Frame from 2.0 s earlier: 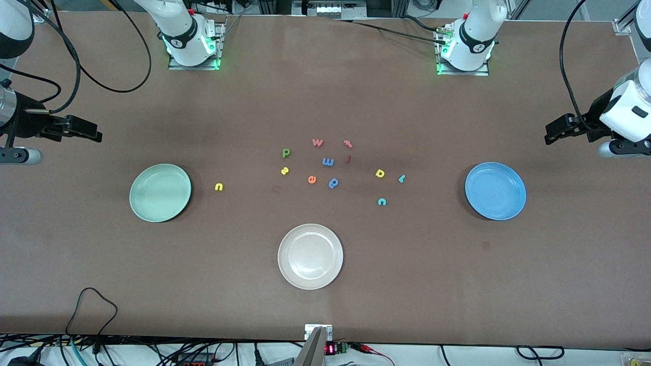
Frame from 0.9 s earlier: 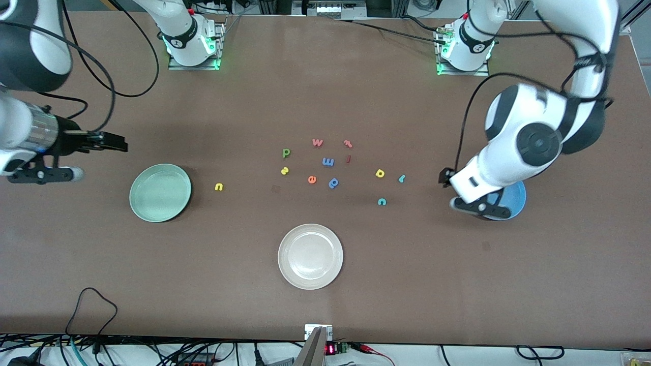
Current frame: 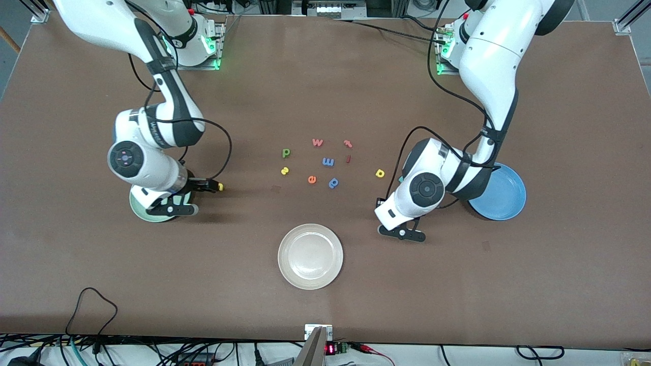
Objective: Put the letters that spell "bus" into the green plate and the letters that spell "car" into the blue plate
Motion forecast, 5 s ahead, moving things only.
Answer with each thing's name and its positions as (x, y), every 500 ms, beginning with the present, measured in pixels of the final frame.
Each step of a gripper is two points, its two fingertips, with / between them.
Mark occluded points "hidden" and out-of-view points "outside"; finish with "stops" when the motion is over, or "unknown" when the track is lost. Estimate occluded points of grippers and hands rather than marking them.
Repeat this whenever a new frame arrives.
yellow letter u: (219, 187) hidden hidden hidden hidden hidden hidden (212, 192) (202, 193) (172, 201) hidden
robot's left gripper: (384, 209)/(403, 213) (373, 203)/(390, 206) (369, 201)/(385, 204) (372, 202)/(384, 204) (373, 203)/(382, 204) (375, 203)/(382, 204) (411, 209)/(418, 210) (483, 199)/(490, 199) (483, 191)/(493, 192) (475, 191)/(493, 194) (425, 188)/(438, 191)
robot's right gripper: (184, 191)/(212, 191) (199, 190)/(225, 193) (206, 189)/(230, 193) (211, 189)/(228, 192) (210, 185)/(228, 187) (211, 185)/(228, 186) (215, 185)/(226, 186) (217, 186)/(223, 187) (187, 192)/(193, 192) (153, 194)/(163, 193) (162, 193)/(187, 191)

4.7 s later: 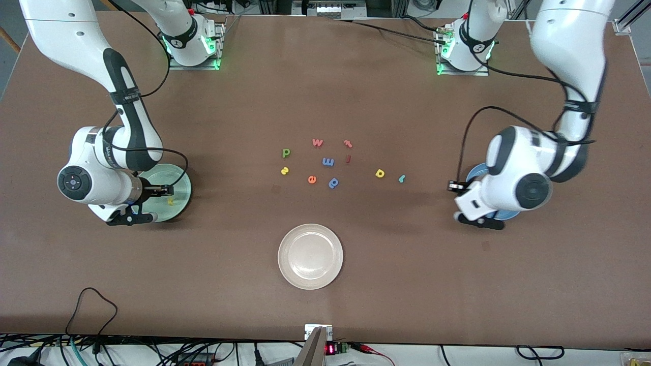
teal letter r: (402, 178) (402, 178) hidden hidden hidden hidden hidden hidden (475, 188) stops
robot's left gripper: (451, 189)/(466, 191) (416, 190)/(429, 192) (400, 186)/(413, 188) (397, 181)/(410, 183) (396, 179)/(408, 181) (396, 177)/(401, 178) (403, 180)/(406, 180) (474, 187)/(477, 187) (480, 181)/(484, 181) (486, 186)/(500, 188) (445, 189)/(463, 193)
robot's right gripper: (151, 195)/(169, 193) (190, 186)/(216, 186) (243, 173)/(268, 177) (270, 170)/(290, 179) (280, 174)/(293, 181) (280, 173)/(293, 181) (279, 169)/(292, 176) (280, 170)/(290, 175) (283, 171)/(288, 174) (275, 173)/(279, 175) (217, 184)/(222, 185)

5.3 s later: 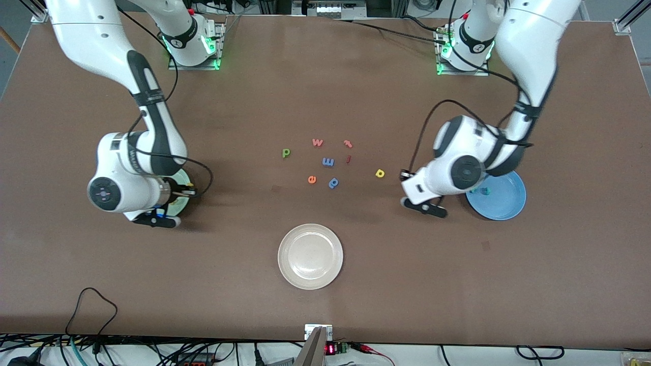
yellow letter a: (379, 173) hidden hidden hidden hidden hidden hidden hidden hidden (487, 183) (487, 184)
robot's left gripper: (405, 180)/(418, 184) (377, 169)/(391, 173) (374, 170)/(388, 173) (372, 170)/(386, 173) (375, 172)/(389, 176) (374, 173)/(387, 177) (378, 175)/(385, 177) (425, 189)/(432, 190) (480, 191)/(487, 193) (485, 186)/(492, 187) (487, 188)/(507, 192)
robot's right gripper: (185, 189)/(190, 190) (163, 191)/(174, 191) (168, 187)/(194, 189) (211, 177)/(237, 179) (233, 169)/(259, 170) (254, 159)/(276, 159) (266, 158)/(284, 158) (274, 156)/(290, 155) (275, 157)/(291, 157) stops

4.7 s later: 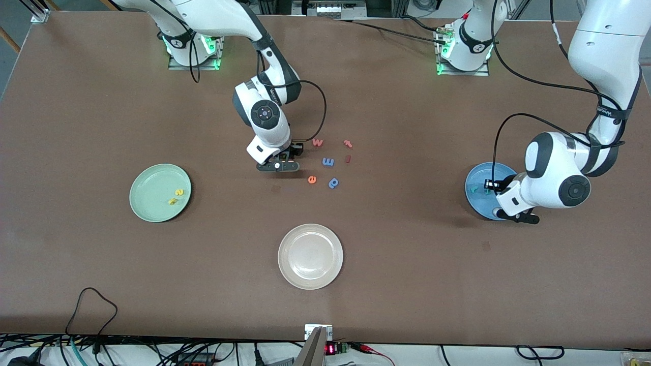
robot's left gripper: (486, 186)/(494, 187) (489, 189)/(513, 194) (508, 206)/(538, 211) (539, 203)/(576, 206) (564, 202)/(604, 200) (556, 173)/(595, 171) (545, 154)/(583, 153) (543, 149)/(581, 147) stops

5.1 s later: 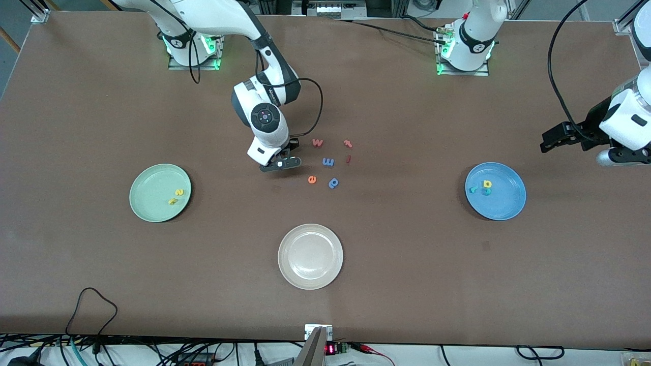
green letter b: hidden hidden hidden (170, 171) (170, 179) (170, 187) (173, 193) stops
robot's left gripper: (543, 149)/(580, 148) (544, 150)/(581, 148) (539, 149)/(577, 148) (532, 149)/(570, 148) (525, 148)/(562, 148) (530, 149)/(567, 148) (547, 148)/(585, 147) (545, 147)/(584, 147) (537, 146)/(576, 147) (543, 146)/(581, 146) (533, 139)/(572, 139)
robot's right gripper: (281, 152)/(282, 152) (274, 154)/(275, 154) (221, 169)/(222, 168) (171, 178)/(172, 178) (157, 186)/(158, 186) (155, 187)/(158, 186) (142, 191)/(165, 187) (106, 165)/(139, 158) (95, 148)/(129, 140) (81, 151)/(117, 144) (77, 140)/(115, 137)

